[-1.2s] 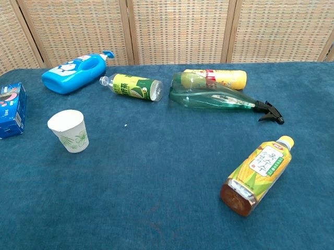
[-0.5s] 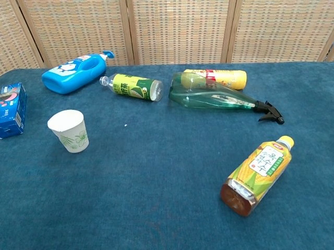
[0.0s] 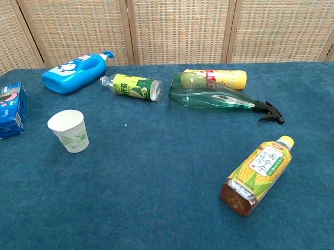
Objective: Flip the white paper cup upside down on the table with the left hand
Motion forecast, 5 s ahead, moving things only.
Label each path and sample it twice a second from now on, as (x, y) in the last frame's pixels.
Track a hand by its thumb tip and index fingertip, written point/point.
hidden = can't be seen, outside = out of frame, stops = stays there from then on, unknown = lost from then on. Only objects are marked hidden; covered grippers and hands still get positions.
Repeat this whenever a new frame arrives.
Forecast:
white paper cup: (70, 131) (70, 131) (70, 131) (72, 130) (88, 120) (99, 120) (90, 129) (83, 126) (86, 118) (84, 123) (82, 125)
left robot hand: outside (39, 132)/(61, 95) (57, 139)/(77, 106) (67, 135)/(78, 113) (84, 126)/(88, 104) (95, 128)/(96, 104) (87, 142)/(90, 115) (75, 138)/(83, 109) (77, 123)/(84, 95) (81, 119)/(91, 98) (87, 129)/(97, 111)

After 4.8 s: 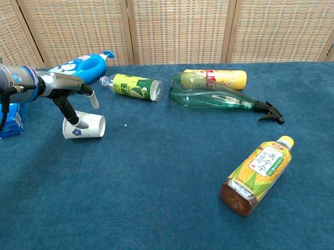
white paper cup: (83, 125) (79, 124) (79, 124) (79, 124) (78, 124) (84, 120) (98, 112) (106, 122) (101, 131) (95, 133) (95, 133)
left robot hand: (88, 126)/(97, 107) (87, 134)/(97, 116) (82, 135)/(93, 116) (78, 134)/(92, 114) (79, 135)/(92, 118) (86, 130)/(95, 113) (103, 116)/(103, 97) (111, 124)/(109, 105) (102, 135)/(100, 112) (96, 126)/(96, 99) (59, 105)/(57, 66)

